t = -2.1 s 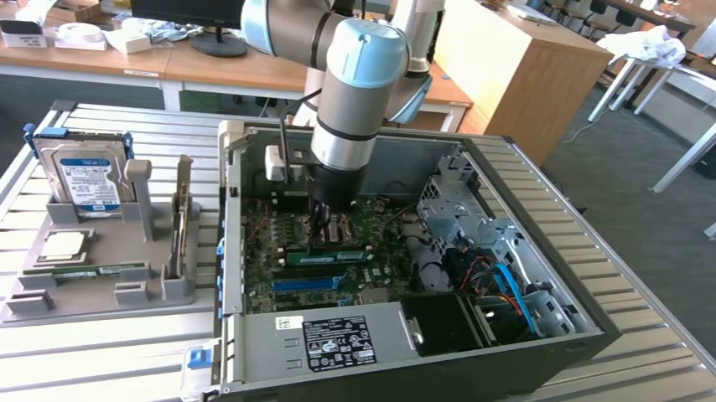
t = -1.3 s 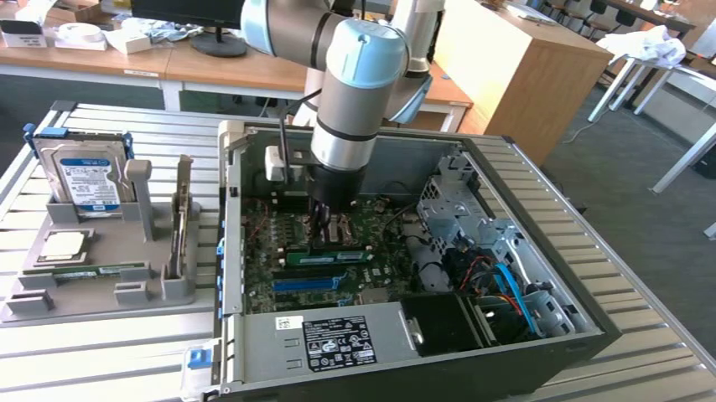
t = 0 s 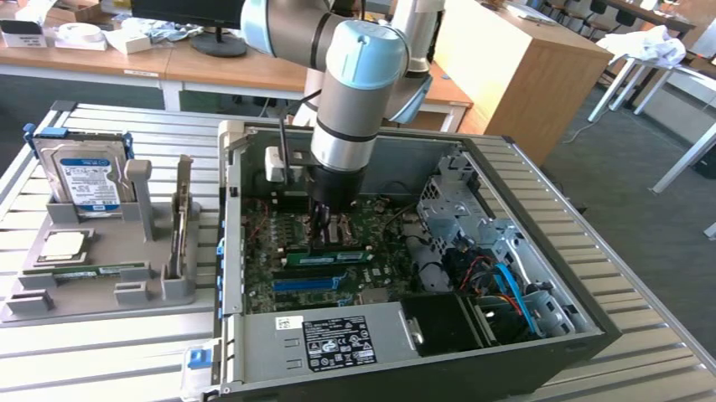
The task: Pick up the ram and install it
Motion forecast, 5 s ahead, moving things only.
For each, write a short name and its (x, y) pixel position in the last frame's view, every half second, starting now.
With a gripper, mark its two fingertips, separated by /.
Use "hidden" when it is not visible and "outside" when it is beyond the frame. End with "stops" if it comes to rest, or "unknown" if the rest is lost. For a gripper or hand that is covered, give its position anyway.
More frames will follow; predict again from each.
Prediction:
gripper: (315, 253)/(315, 253) (315, 254)/(315, 254) (315, 254)/(315, 254) (315, 254)/(315, 254) (315, 254)/(315, 254) (315, 254)/(315, 254) (316, 250)/(316, 250) (318, 243)/(318, 243) (319, 234)/(319, 234) (322, 224)/(322, 224) (324, 214)/(324, 214)

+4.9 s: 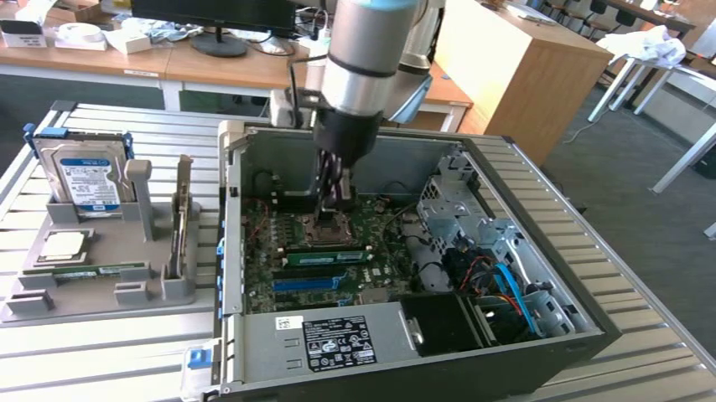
gripper: (324, 215)/(324, 216) (325, 208)/(325, 209) (326, 203)/(326, 203) (327, 200)/(327, 200) (328, 196)/(328, 197) (328, 196)/(328, 196) (332, 196)/(332, 196) (342, 195)/(342, 196) (351, 195)/(351, 195) stops

